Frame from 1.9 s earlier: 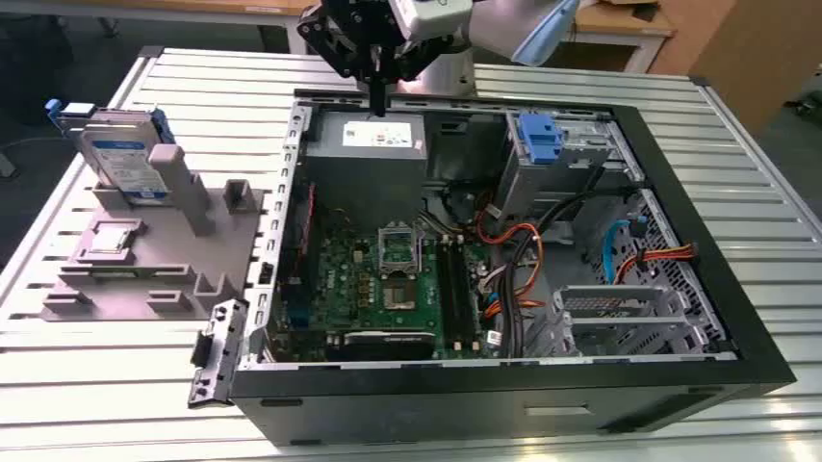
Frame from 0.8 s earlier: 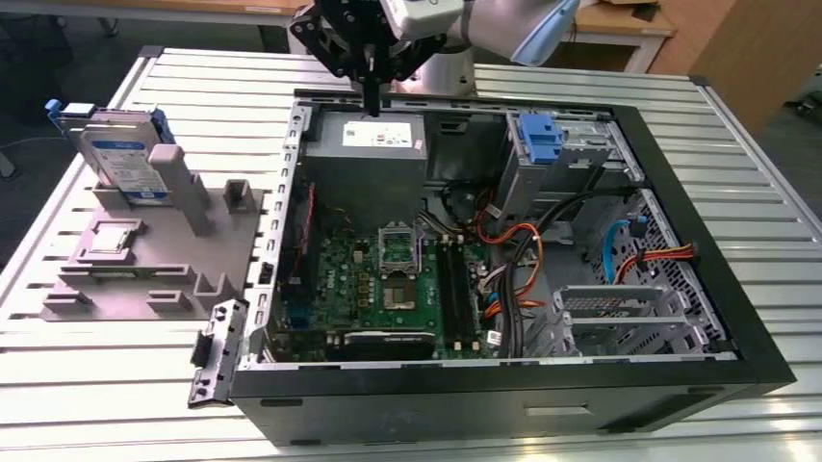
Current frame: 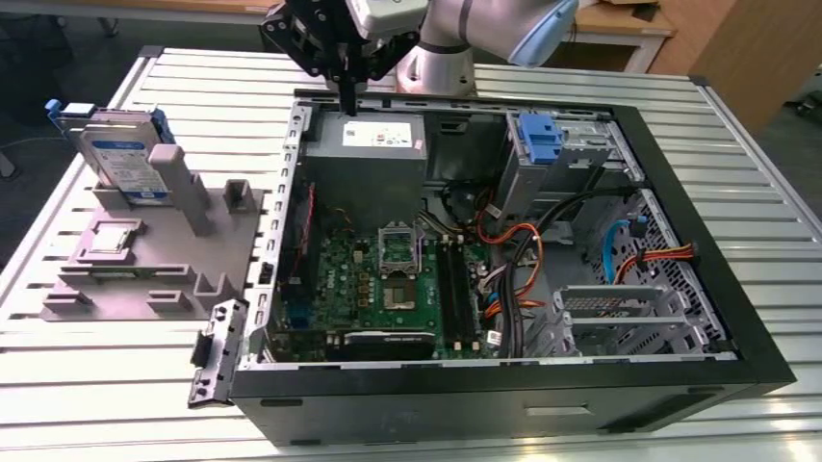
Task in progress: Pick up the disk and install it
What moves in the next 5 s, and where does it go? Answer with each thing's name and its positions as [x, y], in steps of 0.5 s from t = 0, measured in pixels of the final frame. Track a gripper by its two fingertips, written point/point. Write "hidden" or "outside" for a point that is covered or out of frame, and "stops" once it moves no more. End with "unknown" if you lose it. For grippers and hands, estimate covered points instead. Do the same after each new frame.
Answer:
gripper: [352, 111]/[352, 111] [352, 111]/[352, 111] [350, 108]/[350, 108] [332, 104]/[332, 104] [320, 102]/[320, 102] [302, 99]/[302, 99] [289, 98]/[289, 98] [277, 97]/[277, 97] stops

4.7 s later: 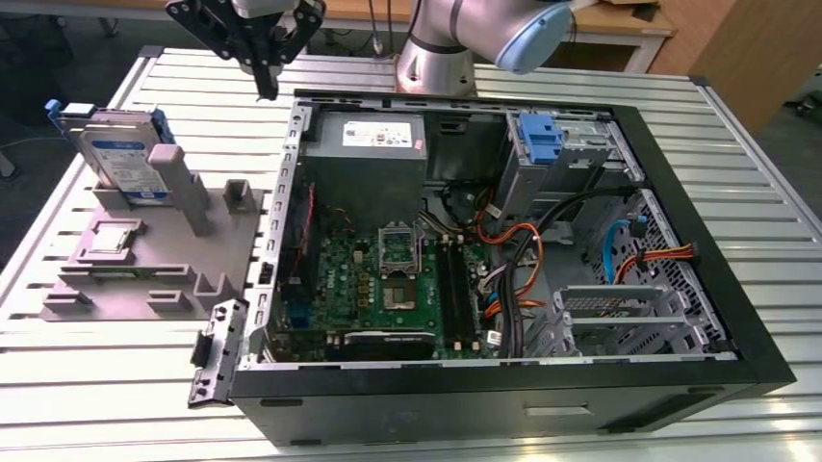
gripper: [272, 95]/[272, 95] [270, 95]/[270, 95] [268, 95]/[268, 95] [266, 95]/[266, 95] [265, 95]/[265, 95] [264, 95]/[264, 95] [263, 95]/[262, 95] [257, 95]/[256, 94] [253, 95]/[253, 95] stops

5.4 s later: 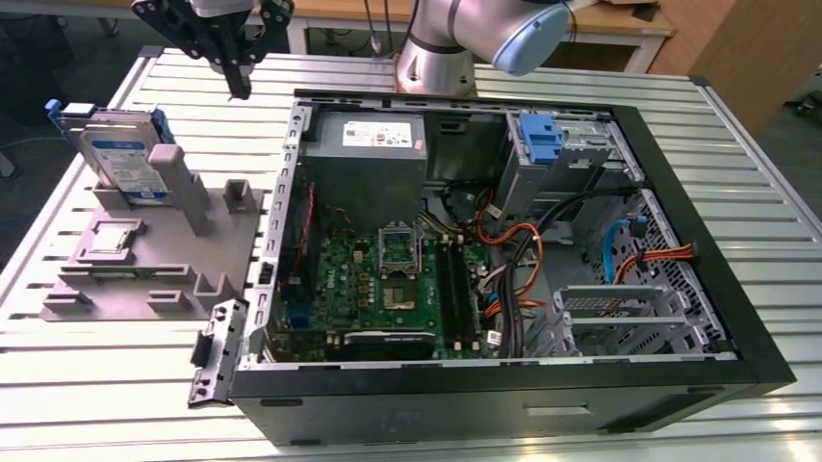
gripper: [245, 95]/[245, 95] [241, 95]/[241, 95] [238, 95]/[238, 95] [235, 95]/[235, 95] [234, 95]/[234, 95] [232, 96]/[232, 96] [230, 96]/[230, 96] [228, 96]/[228, 96] [228, 96]/[227, 96] stops

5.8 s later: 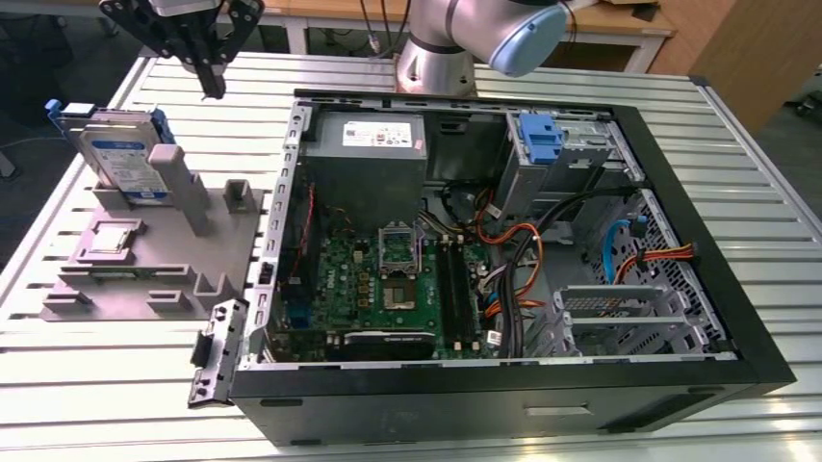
gripper: [219, 94]/[219, 94] [218, 94]/[218, 94] [217, 94]/[216, 94] [216, 94]/[215, 94] [214, 94]/[214, 94] [213, 94]/[213, 94] [213, 94]/[213, 94] [210, 93]/[210, 93] [203, 90]/[202, 90] [196, 88]/[196, 88] [195, 88]/[195, 88]

